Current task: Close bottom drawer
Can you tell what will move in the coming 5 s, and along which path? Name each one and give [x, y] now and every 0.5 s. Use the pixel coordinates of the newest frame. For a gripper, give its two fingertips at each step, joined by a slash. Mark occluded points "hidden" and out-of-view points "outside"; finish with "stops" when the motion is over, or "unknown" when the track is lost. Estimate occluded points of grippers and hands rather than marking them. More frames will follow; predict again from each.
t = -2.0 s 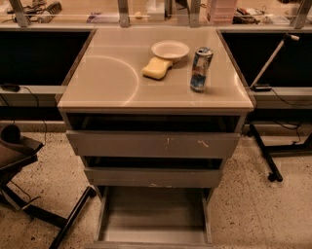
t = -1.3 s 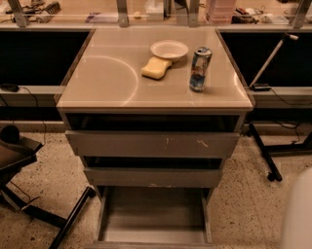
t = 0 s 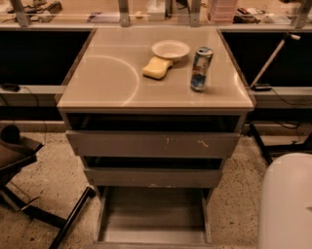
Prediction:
gray drawer: [153, 220] [153, 220] [153, 220] [153, 220] [153, 219] [153, 216] [153, 212] [153, 209] [153, 206] [153, 203] [153, 200]
robot gripper with yellow fingers: outside outside outside outside outside outside outside [176, 239]/[185, 247] [164, 226]/[173, 247] [159, 217]/[168, 247] [160, 214]/[167, 247]

